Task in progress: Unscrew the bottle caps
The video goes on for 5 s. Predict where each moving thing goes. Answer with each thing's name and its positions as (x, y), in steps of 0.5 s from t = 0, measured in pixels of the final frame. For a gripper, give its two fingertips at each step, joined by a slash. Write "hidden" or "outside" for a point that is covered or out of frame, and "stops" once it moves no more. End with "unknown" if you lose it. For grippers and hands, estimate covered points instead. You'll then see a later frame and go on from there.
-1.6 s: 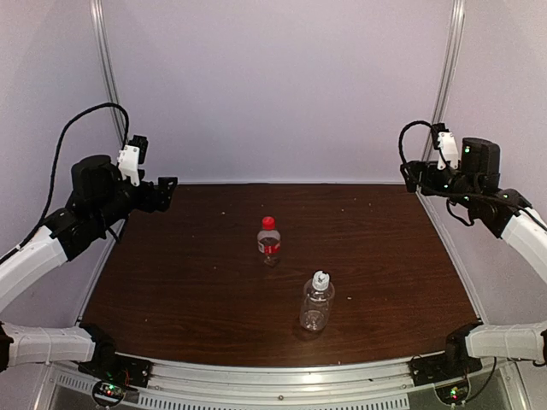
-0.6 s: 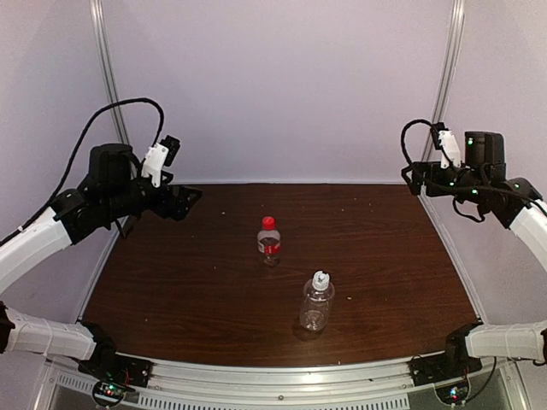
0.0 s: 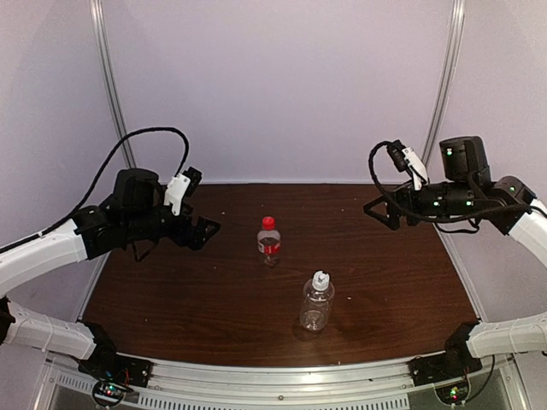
clear plastic bottle with white cap: (317, 302) (314, 300) (311, 298) (306, 291) (288, 257) (272, 227) (272, 218) (271, 209) (268, 202) (267, 197) (267, 197)
robot's left gripper: (192, 210)/(219, 226) (184, 214)/(214, 225) (183, 219)/(212, 228) (190, 216)/(215, 231) (217, 214)/(231, 242) (260, 215)/(271, 249) (267, 212)/(278, 239) (269, 211)/(278, 231) (264, 208)/(277, 222) (265, 202)/(278, 214) (265, 203)/(278, 215)
robot's right gripper: (365, 209)/(386, 197) (319, 276)/(334, 254) (315, 288)/(323, 274) (307, 274)/(313, 265) (287, 216)/(293, 208) (286, 196)/(290, 192) (289, 185)/(293, 184) (287, 182)/(294, 179) (285, 160)/(300, 163) (277, 151)/(291, 156) (274, 152)/(284, 155)

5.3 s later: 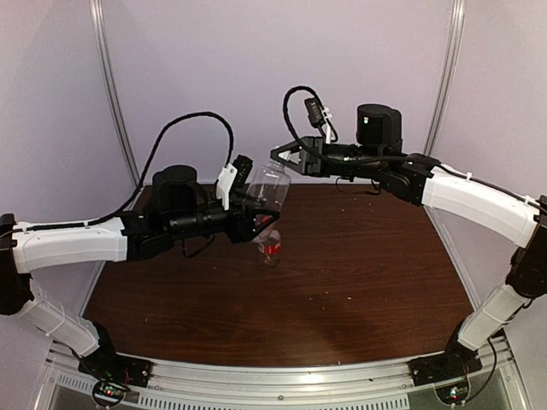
clear plastic bottle with white cap: (267, 197) (267, 198) (270, 205) (272, 209) (269, 198) (267, 197) (266, 196) (267, 203) (269, 209) (271, 197) (269, 194)
robot's left gripper: (266, 203)/(278, 215) (266, 204)/(278, 216) (277, 214)/(280, 228) (278, 217)/(280, 231) (270, 205)/(279, 217) (266, 205)/(277, 215) (266, 205)/(277, 215) (272, 208)/(278, 221) (277, 219)/(277, 232) (274, 205)/(281, 217) (269, 203)/(280, 212)
robot's right gripper: (273, 154)/(279, 156) (272, 156)/(277, 157) (279, 163)/(276, 160) (284, 163)/(278, 158) (286, 138)/(298, 141) (272, 145)/(286, 150) (273, 151)/(279, 153) (275, 154)/(276, 153) (284, 163)/(277, 157) (288, 140)/(292, 139) (278, 137)/(296, 144)

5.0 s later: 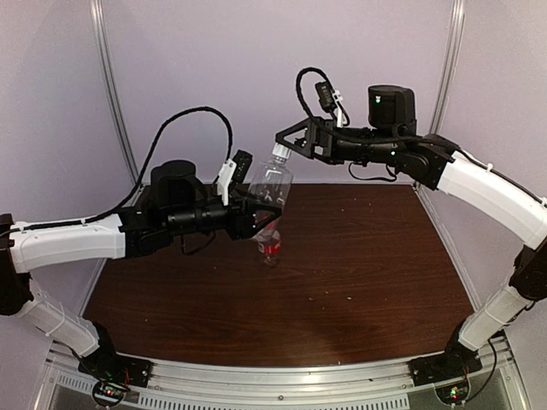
clear plastic bottle with white cap: (269, 194) (269, 195) (269, 198) (271, 212) (273, 208) (275, 203) (274, 201) (273, 201) (273, 201) (273, 211) (272, 216)
robot's left gripper: (269, 203)/(280, 212) (268, 203)/(280, 213) (270, 205)/(280, 216) (280, 222)/(278, 235) (280, 217)/(280, 230) (278, 208)/(283, 220) (274, 208)/(283, 219) (273, 209)/(282, 220) (272, 209)/(282, 219) (277, 219)/(281, 231) (282, 225)/(278, 239)
robot's right gripper: (277, 138)/(295, 145) (275, 149)/(283, 152) (276, 152)/(281, 153) (286, 165)/(279, 161) (289, 164)/(281, 155) (284, 144)/(293, 142) (277, 144)/(291, 147) (276, 148)/(285, 151) (275, 155)/(280, 156) (278, 165)/(278, 163) (287, 176)/(277, 168)

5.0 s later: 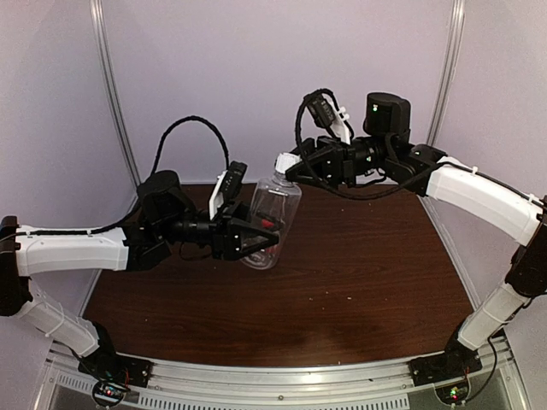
clear plastic bottle with white cap: (272, 216) (273, 210) (274, 201) (273, 201) (273, 202) (272, 211) (272, 216) (271, 210) (273, 206) stops
robot's left gripper: (282, 226)/(278, 240) (281, 218)/(281, 232) (277, 209)/(283, 221) (275, 209)/(282, 219) (273, 208)/(281, 219) (279, 218)/(280, 231) (281, 225)/(278, 239) (280, 217)/(278, 231) (276, 214)/(281, 226) stops
robot's right gripper: (287, 176)/(277, 168) (290, 170)/(282, 159) (283, 130)/(296, 133) (271, 149)/(284, 153) (274, 150)/(281, 152) (278, 160)/(277, 156) (283, 167)/(277, 159) (282, 172)/(277, 159) (277, 148)/(287, 144) (268, 151)/(285, 152) (270, 155)/(282, 156)

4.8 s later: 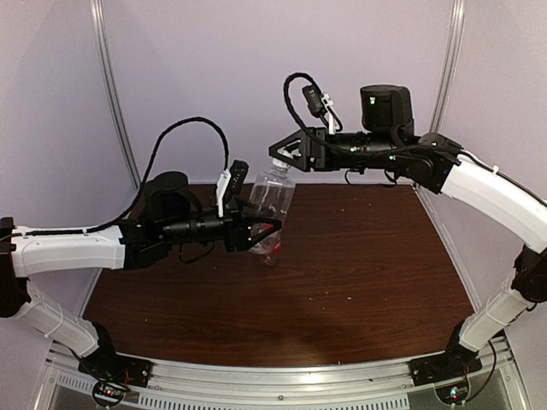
clear plastic bottle with white cap: (271, 204) (271, 204) (270, 212) (269, 219) (269, 213) (270, 205) (279, 202) (280, 198) (280, 202) (280, 208) (279, 210)
robot's left gripper: (273, 213)/(280, 224) (273, 213)/(280, 224) (272, 213)/(279, 225) (279, 227)/(275, 242) (279, 223)/(276, 237) (278, 213)/(278, 227) (284, 209)/(290, 221) (286, 203)/(293, 214) (286, 202)/(293, 214) (289, 206)/(293, 220) (288, 220)/(286, 236)
robot's right gripper: (270, 152)/(283, 153) (272, 157)/(280, 158) (272, 159)/(277, 158) (279, 172)/(275, 165) (279, 173)/(275, 165) (281, 173)/(279, 159) (283, 137)/(299, 133) (280, 144)/(298, 143) (279, 149)/(287, 149) (282, 155)/(284, 150) (287, 167)/(282, 161)

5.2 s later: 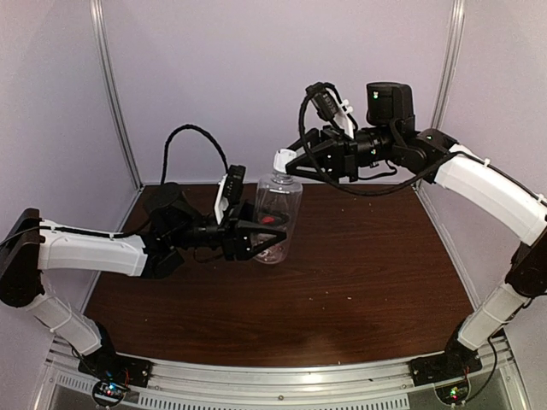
robot's left gripper: (287, 218)/(285, 234) (287, 213)/(286, 229) (286, 209)/(290, 223) (284, 208)/(290, 220) (283, 207)/(289, 219) (283, 208)/(289, 220) (289, 218)/(286, 234) (289, 221)/(285, 237) (288, 215)/(285, 231) (286, 211)/(287, 226) (283, 209)/(288, 223)
robot's right gripper: (287, 169)/(280, 159) (290, 175)/(282, 160) (281, 141)/(294, 139) (272, 147)/(290, 147) (274, 149)/(287, 150) (275, 152)/(282, 152) (282, 162)/(278, 155) (283, 164)/(278, 158) (285, 166)/(278, 157) (289, 154)/(287, 142) (275, 144)/(291, 143)

